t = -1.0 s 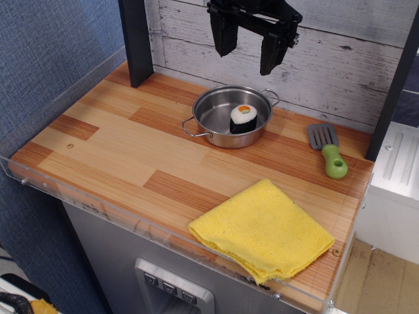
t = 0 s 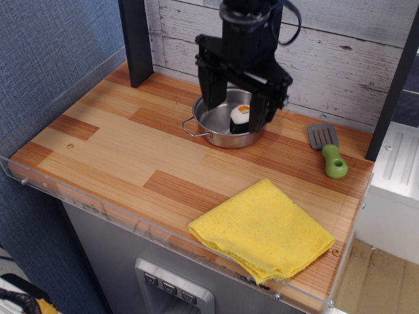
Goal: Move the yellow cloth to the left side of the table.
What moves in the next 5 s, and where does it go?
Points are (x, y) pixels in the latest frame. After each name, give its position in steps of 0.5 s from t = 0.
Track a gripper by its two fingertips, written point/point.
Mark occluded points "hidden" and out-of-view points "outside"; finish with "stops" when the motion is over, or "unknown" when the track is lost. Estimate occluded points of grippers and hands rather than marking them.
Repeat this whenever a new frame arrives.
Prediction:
yellow cloth: (262, 230) (262, 230) (262, 230) (262, 231) (262, 232) (279, 229) (287, 227) (286, 227) (282, 222) (240, 198) (178, 177)
toy sushi roll: (244, 120) (244, 120) (244, 120) (244, 120) (244, 120) (244, 120) (244, 120) (244, 120) (244, 120) hidden (229, 121)
black robot gripper: (213, 107)/(256, 130) (211, 149)/(253, 177) (225, 189)/(265, 224) (229, 209)/(269, 244) (237, 222)/(276, 258) (260, 218)/(297, 254) (270, 215)/(306, 251) (269, 216)/(306, 251) (263, 210)/(300, 247) (221, 191)/(258, 219) (161, 173)/(196, 194)

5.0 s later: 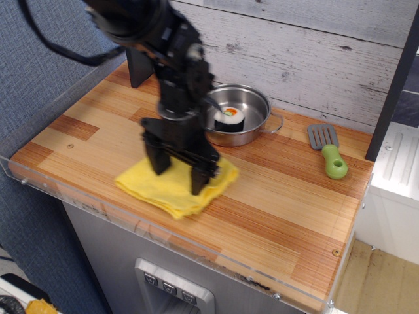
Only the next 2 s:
yellow cloth: (178, 177) (127, 168) (105, 160) (128, 155) (146, 157)
toy sushi roll: (229, 121) (218, 116) stops
black robot gripper: (161, 173)/(196, 194) (110, 164)/(145, 181) (89, 150)/(124, 167) (101, 128)/(137, 144) (94, 88)/(136, 104)

